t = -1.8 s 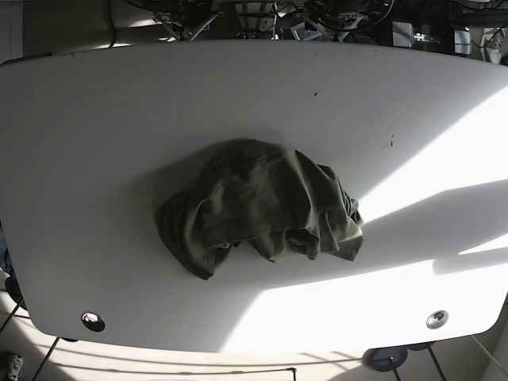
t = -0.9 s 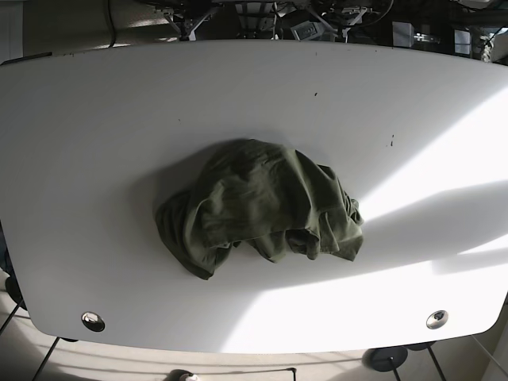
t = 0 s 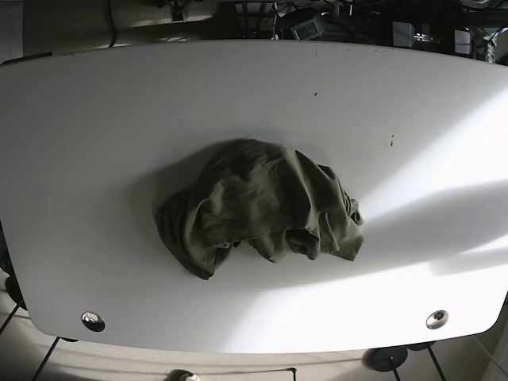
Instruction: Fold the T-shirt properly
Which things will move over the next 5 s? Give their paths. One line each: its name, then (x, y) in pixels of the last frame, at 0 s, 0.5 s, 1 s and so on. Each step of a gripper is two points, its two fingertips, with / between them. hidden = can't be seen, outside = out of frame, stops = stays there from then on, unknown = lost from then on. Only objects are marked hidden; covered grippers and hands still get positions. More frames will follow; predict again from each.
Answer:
olive green T-shirt: (256, 206) (256, 206) (256, 206) (256, 206) (256, 206) (256, 206) (256, 206) (256, 206) (256, 211) (252, 240) (244, 272)
robot's left gripper: outside outside (405, 22)/(376, 20) (408, 49)/(378, 47) (408, 74)/(377, 73) (412, 90)/(373, 90) (413, 98)/(374, 98) (413, 96)/(374, 96) (413, 102)/(374, 101) (358, 94)/(321, 85) (344, 117)/(305, 107)
robot's right gripper: (198, 2)/(189, 2) outside outside (174, 51)/(161, 53) (181, 135)/(168, 138) (242, 186)/(202, 209) (304, 204)/(271, 231) (317, 210)/(287, 224) (302, 217)/(300, 218) (277, 314)/(275, 316) outside

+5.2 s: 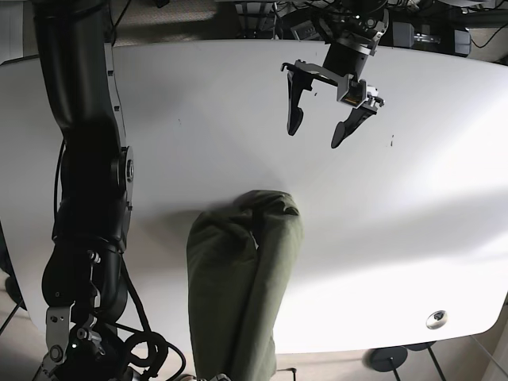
olive green T-shirt: (240, 283) (224, 283) (223, 287) (215, 290) (225, 282) (279, 327) (266, 310) (267, 263) (268, 215) (268, 178) (268, 177)
robot's left gripper: (334, 134)/(296, 123) (318, 195)/(284, 188) (272, 213)/(243, 200) (275, 208)/(274, 208) (356, 257)/(355, 257) outside (445, 354)/(444, 354) (440, 237)/(439, 237) (436, 147)/(435, 147) (445, 131)/(444, 131) (444, 132)/(444, 132)
robot's right gripper: outside outside outside outside outside outside outside (146, 233)/(143, 234) (157, 141)/(155, 141) (180, 138)/(147, 141) (243, 199)/(213, 213)

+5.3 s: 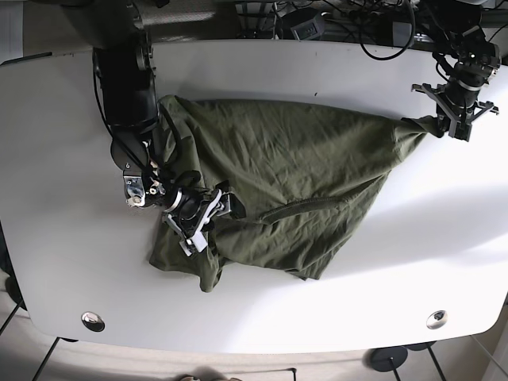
olive green T-shirt: (268, 177) (272, 174) (273, 171) (274, 172) (274, 172) (276, 172) (277, 172) (278, 173) (282, 178) (259, 230) (278, 321)
robot's left gripper: (444, 132)/(443, 132) (444, 132)/(443, 132) (444, 132)/(443, 132) (444, 132)/(443, 132) (456, 144)/(455, 144) (471, 166)/(437, 162) (384, 262)/(355, 256) (332, 252)/(307, 250) (319, 242)/(318, 242) (384, 291)/(384, 290) outside
robot's right gripper: (240, 217)/(212, 226) (254, 192)/(233, 201) (262, 194)/(241, 202) (264, 202)/(257, 205) (250, 196)/(249, 197) (229, 126)/(228, 127) (232, 110)/(231, 111) (232, 117)/(231, 118) (218, 134)/(217, 135) (157, 257)/(156, 258) outside

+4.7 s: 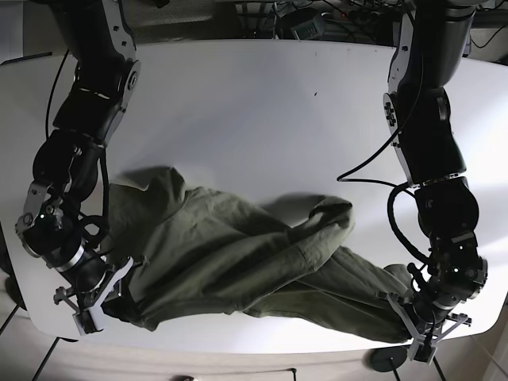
olive green T-shirt: (242, 262) (293, 316) (303, 208) (295, 185) (292, 175) (292, 175) (292, 175) (292, 175) (289, 171) (286, 166) (294, 145)
robot's left gripper: (401, 334)/(400, 334) (465, 349)/(464, 349) (436, 192)/(435, 192) (426, 145)/(425, 145) (440, 154)/(414, 146) (453, 171)/(426, 164) (459, 224)/(431, 220) (412, 268)/(389, 270) (424, 248)/(393, 256) (414, 195)/(408, 195) (424, 140)/(412, 137)
robot's right gripper: (135, 311)/(134, 311) (109, 370)/(108, 371) (131, 188)/(130, 188) (137, 133)/(135, 133) (132, 146)/(100, 148) (138, 147)/(110, 144) (155, 152)/(136, 149) (147, 151)/(146, 151) (148, 151)/(146, 151) (148, 150)/(146, 150) (155, 150)/(153, 150)

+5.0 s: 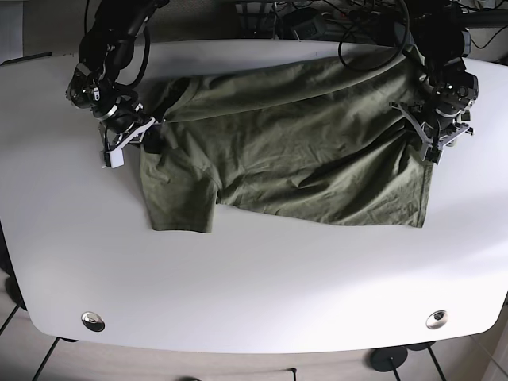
olive green T-shirt: (294, 145) (295, 145) (295, 145) (295, 141) (285, 197) (271, 269) (258, 341) (268, 225) (271, 162) (278, 161) (280, 156)
robot's left gripper: (424, 140)/(412, 137) (461, 180)/(432, 179) (440, 188)/(417, 193) (409, 195)/(408, 195) (444, 255)/(443, 254) (436, 379)/(435, 379) outside (449, 207)/(448, 206) (450, 160)/(449, 160) (469, 128)/(468, 128) (484, 121)/(458, 120)
robot's right gripper: (155, 150)/(153, 150) (157, 150)/(155, 150) (156, 150)/(155, 150) (156, 150)/(155, 150) (116, 181)/(114, 182) (76, 326)/(75, 326) outside (101, 175)/(98, 175) (110, 118)/(109, 118) (137, 128)/(135, 128) (158, 111)/(121, 119)

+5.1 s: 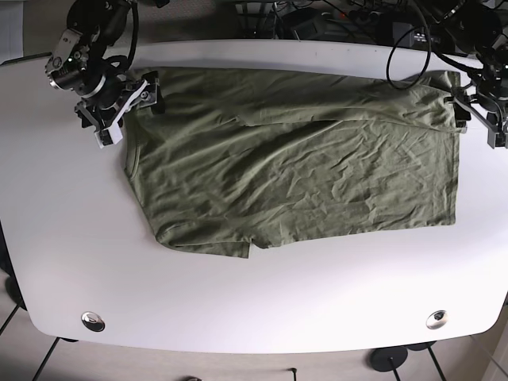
olive green T-shirt: (281, 156) (281, 156) (281, 156) (283, 148) (286, 135) stops
robot's left gripper: (488, 127)/(461, 127) (478, 93)/(459, 92) (471, 83)/(453, 85) (460, 84)/(459, 84) (474, 76)/(463, 75) (499, 106)/(484, 105) (479, 188)/(461, 187) (480, 186)/(453, 185) (469, 204)/(447, 209) (464, 196)/(445, 204) (433, 207)/(432, 208)
robot's right gripper: (160, 113)/(121, 123) (142, 81)/(104, 88) (149, 91)/(123, 94) (138, 90)/(135, 90) (132, 69)/(120, 72) (133, 108)/(104, 116) (138, 203)/(111, 206) (175, 215)/(150, 219) (168, 214)/(166, 215) stops

